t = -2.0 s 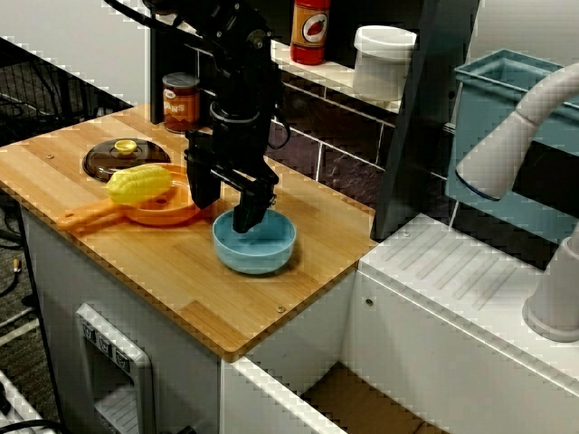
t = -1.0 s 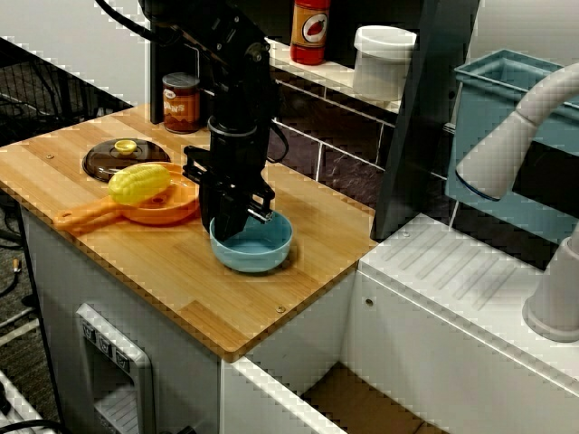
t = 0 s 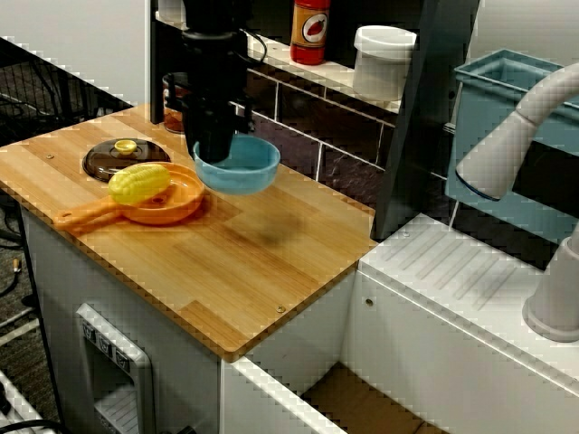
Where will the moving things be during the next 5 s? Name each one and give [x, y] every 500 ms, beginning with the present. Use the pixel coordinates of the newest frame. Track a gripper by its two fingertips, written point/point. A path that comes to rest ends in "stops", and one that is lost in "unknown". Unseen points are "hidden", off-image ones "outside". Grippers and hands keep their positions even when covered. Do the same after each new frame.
blue bowl: [237, 164] [222, 109] [227, 64] [228, 42] [228, 47] [231, 30] [232, 27] [236, 27] [241, 26] [244, 24] [246, 23]
black robot gripper: [198, 156]/[210, 163] [189, 103]/[201, 109] [190, 64]/[204, 68] [190, 45]/[204, 48] [190, 50]/[204, 52] [193, 36]/[206, 37] [194, 33]/[207, 34] [199, 32]/[212, 34] [203, 31]/[216, 34] [207, 30]/[219, 32] [209, 31]/[222, 33]

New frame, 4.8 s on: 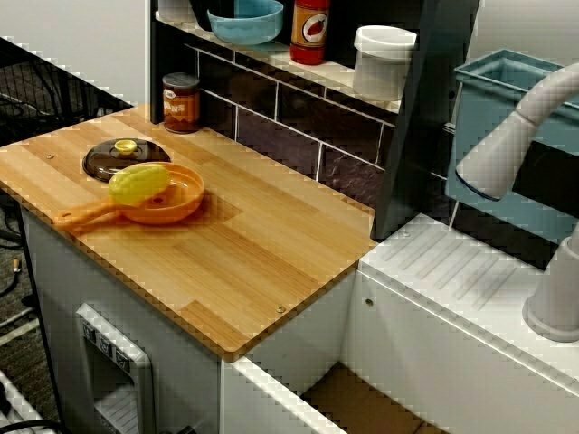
black robot gripper: [208, 29]/[221, 31] [210, 33]/[223, 35] [205, 41]/[232, 39] [201, 40]/[234, 40] [197, 40]/[237, 40] [195, 40]/[237, 40] [193, 41]/[235, 41] [193, 44]/[233, 42] [187, 30]/[230, 26] [172, 12]/[217, 11] [170, 41]/[213, 41]

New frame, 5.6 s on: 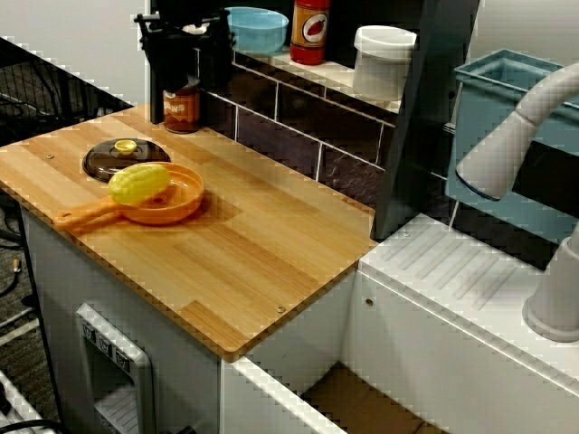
yellow corn cob: [139, 184] [139, 184] [139, 184] [139, 184] [139, 184] [140, 184] [138, 182] [141, 179] [148, 178] stops
black robot gripper: [172, 90]/[212, 91] [167, 120]/[205, 130] [153, 130]/[187, 146] [138, 144]/[170, 161] [120, 157]/[151, 175] [123, 168]/[153, 185] [124, 170]/[150, 185] [128, 168]/[149, 181] [137, 164]/[157, 172] [136, 159]/[158, 166] [129, 151]/[161, 165]

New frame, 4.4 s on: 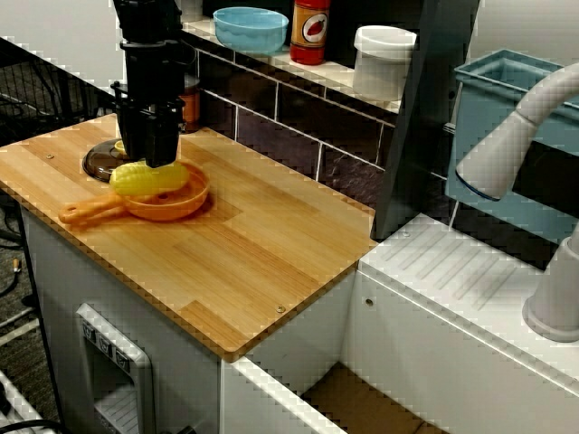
yellow corn cob: [149, 178] [149, 178] [152, 181] [156, 182] [156, 184] [156, 158] [185, 159] [215, 182] [228, 203] [228, 215] [225, 230]
black robot gripper: [138, 160]/[157, 166] [131, 152]/[160, 166] [136, 165]/[166, 182] [141, 179]/[168, 196] [141, 182]/[167, 200] [140, 154]/[166, 172] [169, 157]/[197, 175] [200, 181]/[229, 201] [214, 203]/[243, 224] [214, 214]/[245, 237] [211, 228]/[247, 254]

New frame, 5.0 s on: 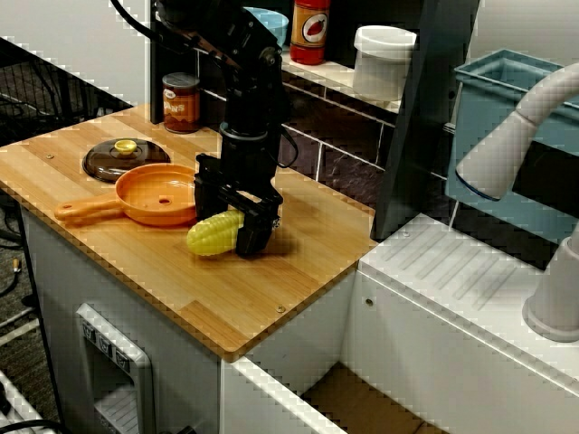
yellow corn cob: [225, 230] [213, 222] stops
orange frying pan: [138, 195] [131, 192] stops
black robot gripper: [211, 228]/[247, 254] [199, 216]/[235, 237] [190, 195]/[229, 211] [168, 168]/[207, 179] [138, 152]/[175, 163] [123, 144]/[159, 156] [118, 140]/[152, 153] [113, 136]/[146, 150] [111, 131]/[142, 146] [110, 131]/[141, 147] [109, 137]/[139, 154]

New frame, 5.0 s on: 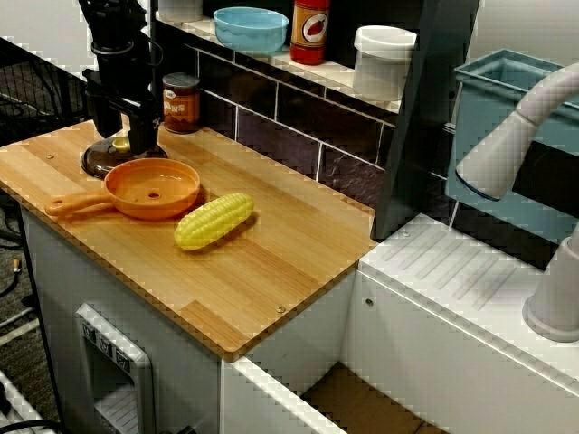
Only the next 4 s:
dark lid with yellow knob: [124, 159] [126, 160] [128, 160] [128, 159] [126, 146] [126, 135] [129, 148] [132, 170] [134, 184]
black robot gripper: [109, 137]/[139, 154] [112, 143]/[135, 157] [116, 149]/[131, 158] [114, 147]/[130, 154] [111, 133]/[128, 141] [110, 123]/[127, 130] [114, 137]/[130, 145] [116, 156]/[133, 166] [118, 168]/[134, 178]

